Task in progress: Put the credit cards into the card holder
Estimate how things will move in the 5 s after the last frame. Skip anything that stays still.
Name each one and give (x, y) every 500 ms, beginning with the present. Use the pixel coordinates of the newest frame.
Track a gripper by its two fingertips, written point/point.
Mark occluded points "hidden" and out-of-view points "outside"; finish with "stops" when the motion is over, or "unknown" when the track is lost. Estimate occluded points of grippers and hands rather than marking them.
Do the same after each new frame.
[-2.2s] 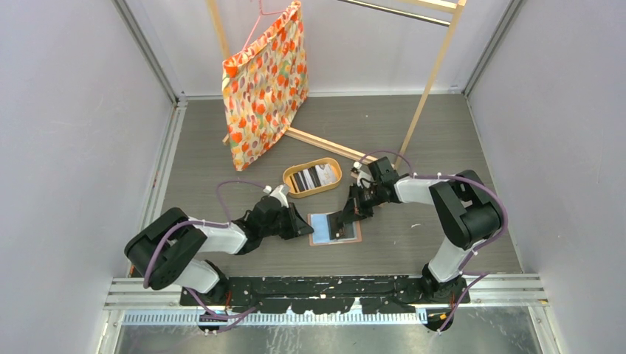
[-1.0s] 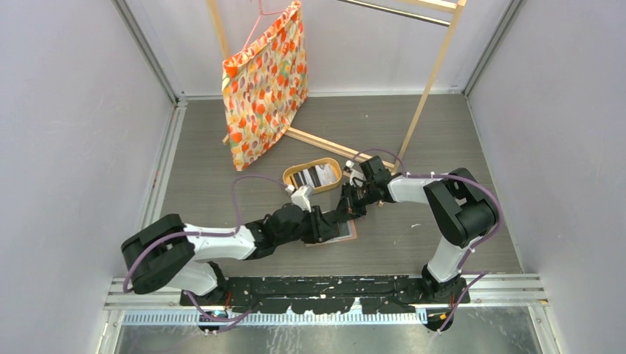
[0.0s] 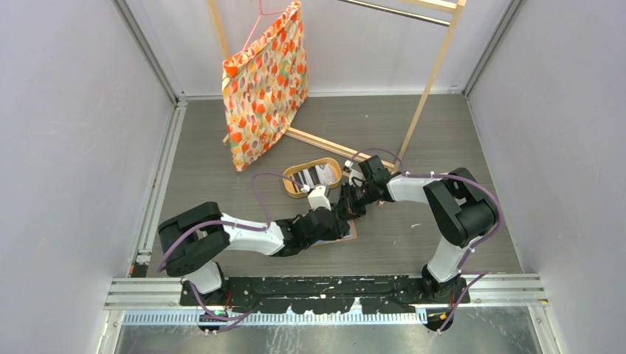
robot's left gripper: (343, 226)/(349, 225) (337, 229)/(343, 228) (335, 228)/(342, 228) (309, 225)/(316, 226) (302, 229)/(309, 229) (306, 232)/(313, 232) (307, 232)/(314, 231) (306, 231)/(313, 231) (306, 231)/(313, 231) (303, 227)/(315, 226) (307, 229)/(320, 228)

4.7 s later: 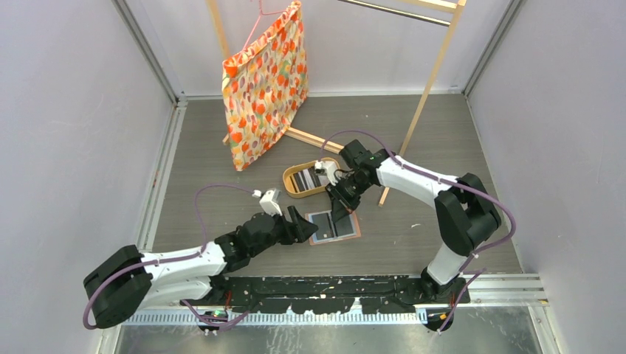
black credit card: (322, 226) (323, 226) (323, 226) (323, 226) (323, 226) (323, 226) (323, 226) (329, 225) (335, 222) (341, 222) (345, 222)
robot's left gripper: (302, 227)/(316, 226) (311, 231)/(321, 230) (312, 231)/(320, 230) (312, 232)/(319, 231) (313, 228)/(319, 228) (313, 229)/(320, 228) (316, 229)/(323, 227) (320, 227)/(321, 227) (331, 220)/(332, 220) (343, 221)/(346, 221) (343, 225)/(349, 223)
robot's right gripper: (334, 220)/(334, 220) (332, 227)/(332, 227) (331, 227)/(331, 227) (331, 227)/(331, 227) (331, 227)/(331, 227) (331, 227)/(331, 227) (332, 227)/(332, 227) (333, 221)/(334, 221) (342, 209)/(343, 209) (352, 205)/(353, 205) (348, 203)/(348, 202)

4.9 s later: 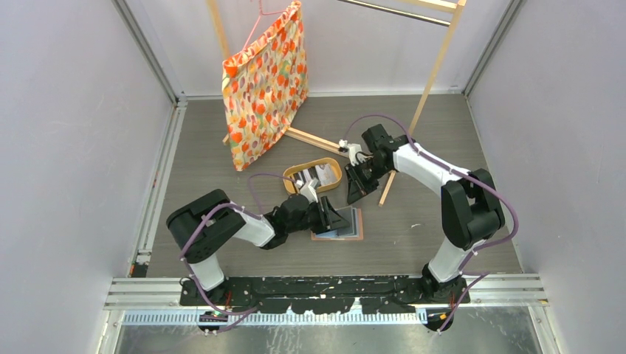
robot's left gripper: (343, 225)/(349, 223) (341, 221)/(347, 220) (327, 219)/(333, 219) (308, 179)/(322, 182) (271, 184)/(296, 189) (262, 190)/(286, 196) stops
robot's right gripper: (349, 202)/(350, 202) (347, 218)/(348, 218) (350, 216)/(350, 216) (348, 191)/(351, 187) (318, 170)/(326, 165) stops

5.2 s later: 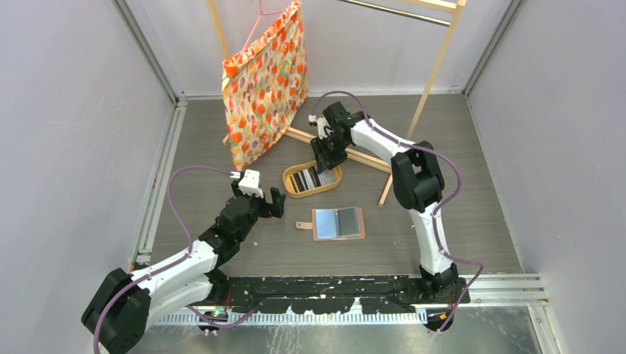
silver credit card: (328, 174) (328, 174) (328, 174) (329, 174) (331, 173) (334, 167) (334, 168) (342, 191) (354, 215) stops
robot's left gripper: (259, 189)/(284, 194) (259, 189)/(284, 194) (259, 189)/(284, 194) (259, 189)/(284, 194) (259, 189)/(284, 194) (259, 189)/(284, 194) (260, 187)/(284, 192) (278, 197)/(287, 199) (315, 220)/(318, 208) (348, 219)/(348, 204) (365, 221)/(363, 208)
robot's right gripper: (320, 172)/(329, 169) (320, 172)/(330, 169) (322, 170)/(330, 168) (328, 165)/(333, 164) (333, 164)/(334, 164) (335, 160)/(335, 160) (333, 157)/(333, 157) (342, 189)/(342, 189) (362, 211)/(362, 211) (362, 213)/(362, 213) (363, 216)/(363, 216)

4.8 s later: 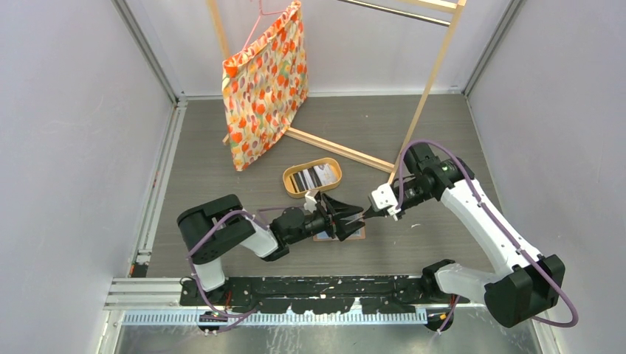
silver credit card: (354, 217) (358, 214) (345, 213) (333, 217) (322, 221) (324, 218) (328, 221) (333, 227) (335, 230) (333, 232) (328, 233)
robot's left gripper: (364, 222)/(363, 208) (362, 214)/(362, 214) (346, 210)/(346, 210) (334, 214)/(334, 214) (322, 219)/(322, 219) (326, 215)/(326, 215) (321, 211)/(328, 221) (312, 219)/(322, 234) (327, 229)/(332, 236) (335, 231)/(335, 231) (324, 234)/(324, 234)
robot's right gripper: (362, 216)/(362, 216) (364, 219)/(363, 218) (378, 242)/(362, 213) (366, 217)/(366, 206) (342, 208)/(345, 200) (333, 215)/(334, 210) (334, 216)/(334, 216) (341, 224)/(341, 224) (341, 226)/(341, 226) (342, 227)/(342, 227) (355, 225)/(354, 212)

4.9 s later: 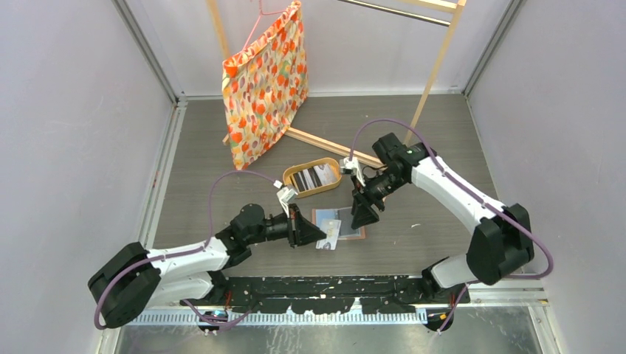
robot's left gripper: (325, 234)/(325, 234) (319, 230)/(319, 230) (327, 229)/(327, 229) (327, 224)/(327, 224) stops

